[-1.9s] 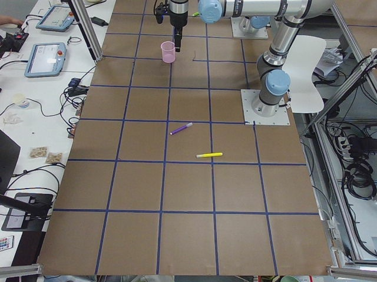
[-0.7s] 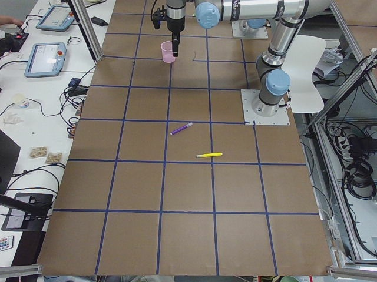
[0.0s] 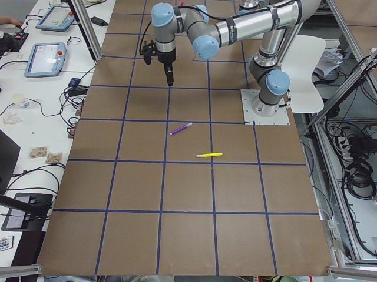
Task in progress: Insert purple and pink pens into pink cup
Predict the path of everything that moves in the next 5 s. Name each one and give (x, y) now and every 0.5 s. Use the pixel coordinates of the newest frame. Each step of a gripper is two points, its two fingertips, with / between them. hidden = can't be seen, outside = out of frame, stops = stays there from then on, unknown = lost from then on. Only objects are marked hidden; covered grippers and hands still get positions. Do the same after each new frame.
purple pen: (181, 129) (181, 129) (181, 129) (181, 129) (181, 129) (180, 127) (176, 123) (173, 118) (169, 112) (167, 103) (167, 102)
pink pen: (180, 6) (180, 6) (180, 6) (180, 6) (180, 6) (180, 6) (179, 6) (179, 6) (178, 4) (172, 2) (168, 11)
robot's left gripper: (171, 86)/(168, 72) (173, 113)/(169, 99) (172, 129)/(168, 115) (172, 137)/(168, 123) (174, 139)/(170, 126) (174, 137)/(171, 130) (172, 135)/(171, 132) (166, 130)/(165, 128) (156, 114)/(156, 111) (154, 106)/(154, 103) (154, 105)/(154, 103)
robot's right gripper: outside outside outside outside (189, 3)/(178, 1) (185, 6)/(175, 3) (184, 7)/(176, 5) (180, 7)/(179, 7) (180, 6)/(178, 5) outside (170, 7)/(168, 7)

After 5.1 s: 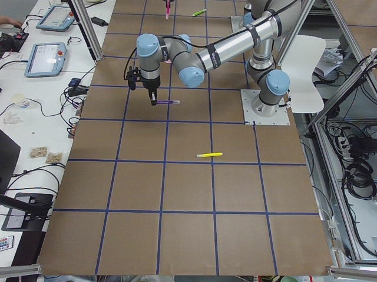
purple pen: (167, 102) (167, 101) (167, 100) (167, 99) (163, 87) (157, 71) (154, 56) (160, 41) (162, 40) (163, 42) (164, 45)
pink pen: (167, 12) (168, 22) (169, 31) hidden hidden hidden (168, 49) stops
robot's left gripper: (154, 105)/(154, 102) (155, 104)/(155, 102) (155, 103)/(154, 100) (154, 101)/(154, 98) (151, 96)/(151, 94) (145, 77)/(145, 75) (143, 53)/(142, 51) (150, 39)/(149, 37) (152, 40)/(151, 38) (153, 41)/(152, 39) (155, 44)/(154, 42)
robot's right gripper: (169, 10)/(167, 10) (169, 19)/(166, 19) (170, 29)/(168, 29) (166, 37)/(164, 37) (168, 38)/(161, 38) (168, 21)/(154, 19) outside outside outside stops

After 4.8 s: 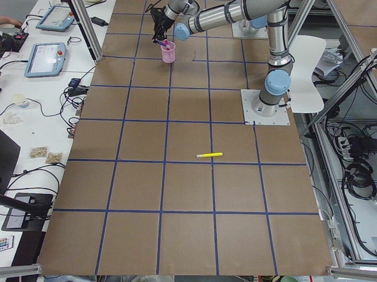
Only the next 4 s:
purple pen: (164, 45) (165, 47) (166, 49) stops
robot's left gripper: (154, 44)/(153, 42) (157, 43)/(156, 40) (159, 43)/(156, 34) (159, 44)/(156, 34) (161, 52)/(160, 40) (170, 59)/(171, 47) (181, 57)/(181, 45) stops

